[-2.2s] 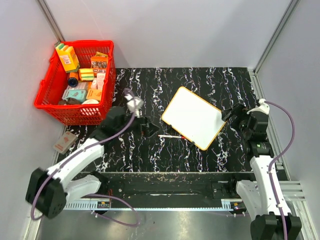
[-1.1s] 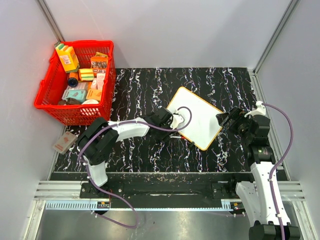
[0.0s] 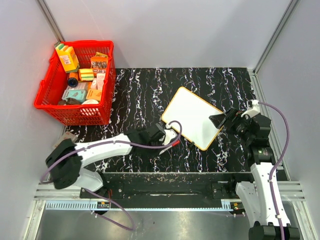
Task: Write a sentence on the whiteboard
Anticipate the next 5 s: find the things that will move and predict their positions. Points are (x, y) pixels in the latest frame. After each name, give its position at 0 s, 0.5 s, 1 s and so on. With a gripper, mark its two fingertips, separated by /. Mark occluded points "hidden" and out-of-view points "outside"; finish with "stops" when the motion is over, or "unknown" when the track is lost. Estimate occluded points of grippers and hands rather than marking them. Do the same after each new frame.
white marker with red cap: (170, 148) (172, 130) (177, 122) (180, 125) (182, 126) (182, 126) (182, 127) (182, 128) (182, 129) (182, 133) (182, 135)
robot's left gripper: (157, 154)/(157, 155) (160, 141)/(161, 142) (166, 133)/(167, 134) (168, 134)/(169, 135) (171, 133)/(175, 139) (174, 138)/(174, 138) (172, 140)/(172, 141) (171, 141)/(172, 142) (171, 142)/(171, 143) (171, 145)/(171, 146) (172, 146)/(172, 147)
robot's right gripper: (211, 117)/(222, 121) (198, 124)/(204, 122) (177, 133)/(181, 129) (171, 125)/(171, 125) (173, 124)/(173, 124) (175, 127)/(180, 124) (178, 128)/(180, 125) (176, 129)/(176, 129) (175, 130)/(176, 130) (175, 136)/(176, 133) (175, 137)/(175, 134)

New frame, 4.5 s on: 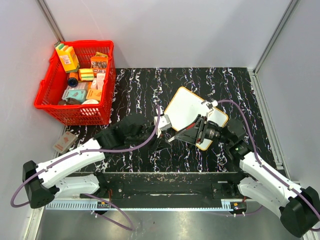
yellow-framed whiteboard: (194, 118) (194, 118) (194, 118) (194, 118) (194, 118) (194, 118) (194, 118) (194, 118) (192, 114) (189, 116) (186, 121)
white marker with red cap: (182, 133) (182, 135) (182, 135) (182, 135) (187, 132) (201, 130) (204, 130) stops
robot's left gripper: (171, 145)/(171, 146) (172, 146)/(172, 147) (172, 146)/(172, 147) (169, 140)/(173, 151) (158, 130)/(170, 143) (155, 129)/(167, 136) (161, 128)/(172, 134) (166, 127)/(172, 130) (169, 129)/(170, 129) (167, 132)/(168, 132) (165, 140)/(166, 140)
robot's right gripper: (175, 136)/(176, 133) (175, 137)/(175, 134) (176, 139)/(176, 137) (176, 138)/(176, 137) (186, 131)/(188, 130) (200, 128)/(202, 128) (204, 129)/(206, 129) stops

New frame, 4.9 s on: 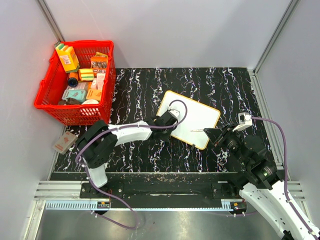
white marker with red cap: (205, 130) (205, 130) (206, 131) (207, 132) (208, 132) (208, 132) (209, 131) (207, 132) (202, 133) (199, 133) (197, 128)
robot's left gripper: (165, 136)/(166, 137) (166, 146)/(167, 147) (164, 150)/(176, 152) (163, 147)/(176, 150) (166, 149)/(172, 151) (170, 149)/(175, 151) (170, 147)/(179, 151) (156, 133)/(166, 136) (141, 125)/(150, 126) (142, 122)/(148, 120) (153, 113)/(154, 111)
robot's right gripper: (205, 129)/(207, 129) (205, 129)/(207, 129) (207, 128)/(209, 128) (208, 130)/(210, 130) (208, 130)/(210, 130) (208, 130)/(210, 130) (208, 130)/(210, 130) (208, 130)/(210, 130) (199, 130)/(201, 130) (200, 133)/(202, 133) (195, 127)/(196, 127)

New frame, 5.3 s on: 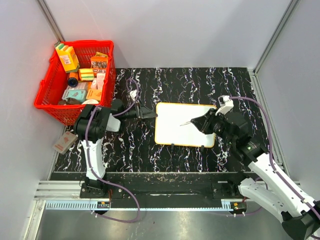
white marker with red cap: (194, 121) (195, 119) (195, 120) (195, 120) (195, 121) (195, 121) (195, 121) (194, 121) (194, 120) (189, 117) (185, 114)
robot's left gripper: (157, 117)/(157, 115) (144, 104)/(152, 105) (150, 114)/(157, 116) (159, 120)/(163, 121) (162, 126)/(164, 127) (159, 128)/(164, 131) (154, 125)/(159, 128) (158, 122)/(162, 125) (162, 124)/(163, 124) stops
robot's right gripper: (192, 120)/(194, 120) (194, 118)/(196, 118) (195, 118)/(197, 118) (195, 119)/(197, 118) (195, 119)/(197, 119) (194, 120)/(196, 120) (194, 120)/(195, 120) (193, 120)/(195, 120) (192, 120)/(194, 120) (187, 115)/(189, 115) (183, 113)/(185, 112)

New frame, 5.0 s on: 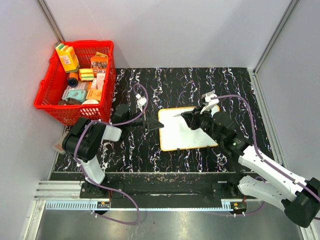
robot's right gripper: (182, 113)/(185, 112) (179, 112)/(181, 111) (177, 112)/(179, 111) (176, 111)/(179, 111) (177, 114)/(179, 113) (177, 117)/(179, 116) (179, 115)/(182, 114) (178, 116)/(180, 116) (178, 115)/(180, 114) stops

